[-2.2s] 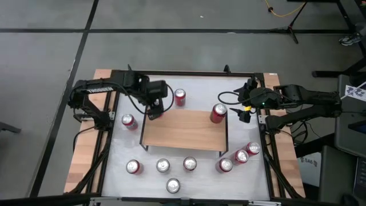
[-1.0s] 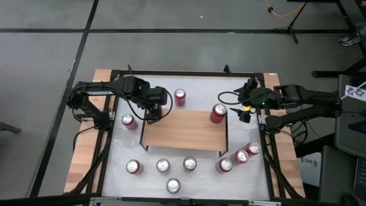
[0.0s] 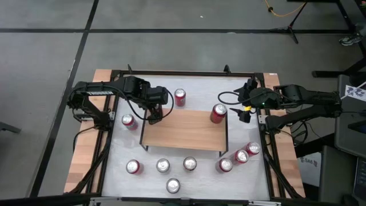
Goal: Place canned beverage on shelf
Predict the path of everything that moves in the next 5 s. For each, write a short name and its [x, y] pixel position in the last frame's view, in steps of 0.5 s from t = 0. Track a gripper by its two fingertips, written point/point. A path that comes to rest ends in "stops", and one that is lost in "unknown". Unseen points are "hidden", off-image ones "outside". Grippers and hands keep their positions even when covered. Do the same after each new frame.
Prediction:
red soda can: [180, 97] [180, 97] [180, 97] [180, 97] [180, 97] [180, 97] [180, 97] [180, 97] [181, 98] [185, 96] [190, 92]
robot's left gripper: [154, 100]/[159, 115] [158, 97]/[165, 111] [168, 88]/[176, 101] [176, 70]/[186, 80] [179, 74]/[189, 83] [177, 83]/[186, 93] [177, 89]/[186, 98] [177, 91]/[185, 100] [178, 93]/[184, 100] [182, 84]/[188, 92] [185, 83]/[190, 91]

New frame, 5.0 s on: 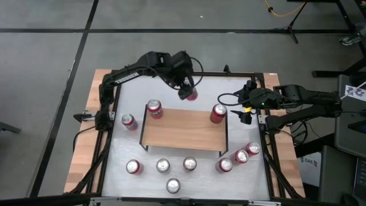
red soda can: [190, 92] [181, 120] [176, 133] [174, 134] [174, 134] [174, 134] [174, 134] [174, 133] [174, 132] [174, 129] hidden
robot's left gripper: [185, 83]/[190, 91] [181, 113]/[180, 125] [177, 126]/[174, 138] [176, 127]/[172, 139] [176, 125]/[171, 139] [176, 125]/[171, 139] [176, 124]/[172, 138] [177, 123]/[172, 137] [177, 122]/[172, 138] [176, 122]/[174, 138] [173, 122]/[177, 138]

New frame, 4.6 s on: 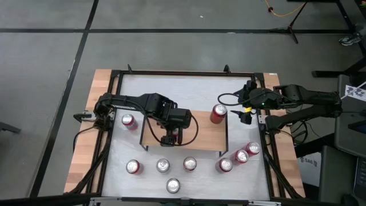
red soda can: [174, 129] hidden hidden hidden hidden [177, 111] [176, 110] [175, 108] [174, 110] stops
robot's left gripper: [176, 122]/[175, 138] [173, 123]/[178, 138] [173, 121]/[179, 135] [174, 122]/[177, 133] [175, 111]/[177, 122] [176, 106]/[177, 117] [174, 104]/[176, 115] [174, 104]/[176, 115] [173, 106]/[175, 117] [172, 105]/[175, 117] [171, 103]/[175, 115]

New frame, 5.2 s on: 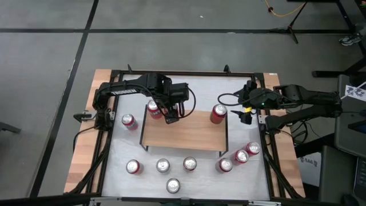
robot's left gripper: [171, 102]/[174, 114] [171, 103]/[175, 114] [171, 102]/[175, 114] [171, 102]/[175, 114] [171, 102]/[175, 114] [171, 101]/[175, 115] [172, 99]/[177, 114] [168, 89]/[172, 105] [144, 79]/[149, 96] [124, 92]/[132, 104] [119, 106]/[128, 117]
robot's right gripper: [231, 111]/[234, 94] [231, 111]/[235, 95] [231, 111]/[235, 95] [231, 111]/[235, 95] [231, 111]/[235, 95] [231, 111]/[235, 95] [233, 111]/[236, 95] [236, 113]/[238, 97] [238, 118]/[239, 101] stops

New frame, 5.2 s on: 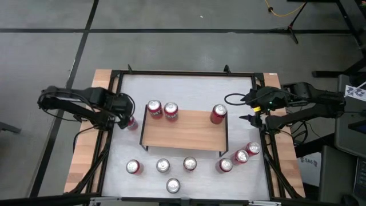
red soda can: [130, 122] hidden hidden [130, 122] [130, 124] [130, 129] [130, 128] [136, 129] [147, 133] [151, 133] [150, 131]
robot's left gripper: [119, 109]/[127, 120] [123, 112]/[131, 123] [127, 115]/[135, 125] [128, 116]/[138, 124] [127, 119]/[136, 126] [126, 123]/[133, 130] [123, 121]/[130, 128] [130, 119]/[136, 127] [144, 125]/[149, 135] [149, 124]/[153, 135] [149, 124]/[153, 136]

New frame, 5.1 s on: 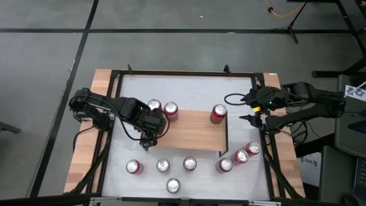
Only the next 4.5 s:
robot's left gripper: [149, 123]/[153, 137] [149, 124]/[153, 137] [148, 123]/[152, 136] [146, 122]/[151, 135] [145, 120]/[150, 132] [141, 116]/[146, 128] [132, 92]/[138, 105] [127, 87]/[134, 99] [127, 93]/[134, 103] [131, 98]/[137, 108]
robot's right gripper: [239, 117]/[241, 101] [239, 117]/[241, 101] [239, 117]/[241, 101] [239, 117]/[241, 101] [239, 117]/[241, 101] [239, 117]/[241, 101] [239, 117]/[241, 101] [238, 126]/[236, 110] [240, 139]/[239, 122] [231, 162]/[227, 143]

